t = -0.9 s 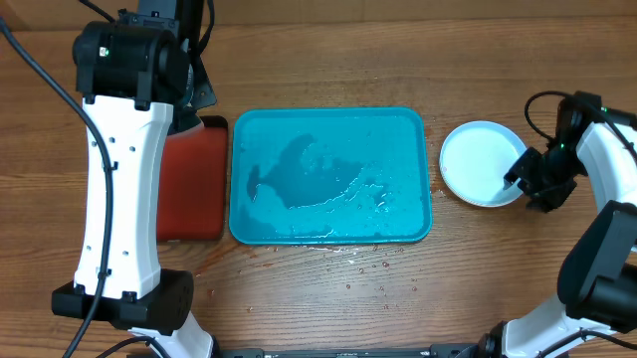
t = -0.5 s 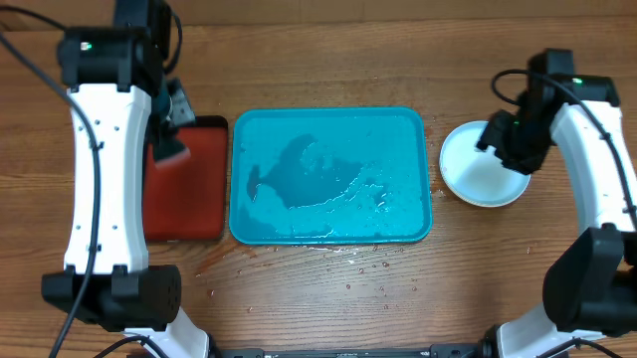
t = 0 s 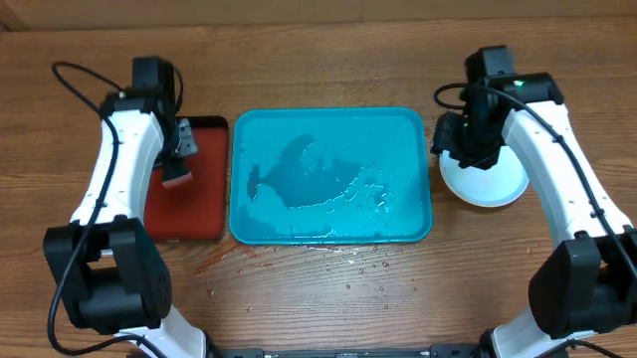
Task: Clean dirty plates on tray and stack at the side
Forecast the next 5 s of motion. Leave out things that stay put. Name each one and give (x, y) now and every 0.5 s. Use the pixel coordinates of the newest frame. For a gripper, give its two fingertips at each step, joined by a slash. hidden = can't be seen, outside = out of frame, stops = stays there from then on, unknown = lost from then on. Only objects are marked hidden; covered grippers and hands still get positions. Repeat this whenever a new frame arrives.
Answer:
dark green and pink sponge: (175, 171) (188, 184) (186, 181) stops
left gripper: (166, 170)/(184, 166) (176, 178)/(198, 177) (161, 152)/(210, 152) (154, 117)/(222, 117) (154, 117)/(223, 117) (154, 117)/(223, 117) (154, 117)/(223, 117) (154, 117)/(223, 117) (154, 117)/(223, 117) (147, 111)/(218, 111) (109, 76)/(196, 79)
right gripper: (436, 151)/(468, 165) (434, 150)/(465, 165) (448, 142)/(476, 152) (491, 121)/(512, 136) (514, 123)/(523, 184) (491, 151)/(522, 181) (468, 179)/(520, 179) (451, 198)/(503, 191) (445, 205)/(496, 197) stops

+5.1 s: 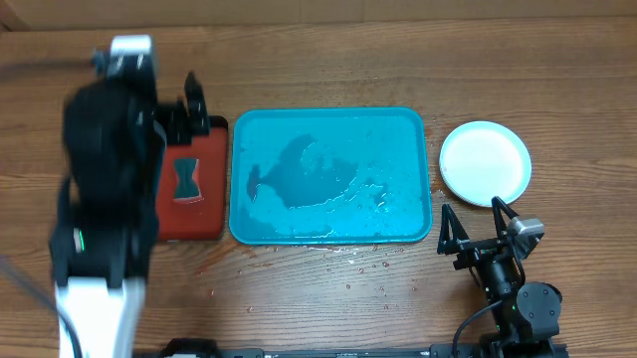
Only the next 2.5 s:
left gripper: (102, 70)/(191, 73) (149, 180)/(216, 180) (165, 208)/(225, 208) stops

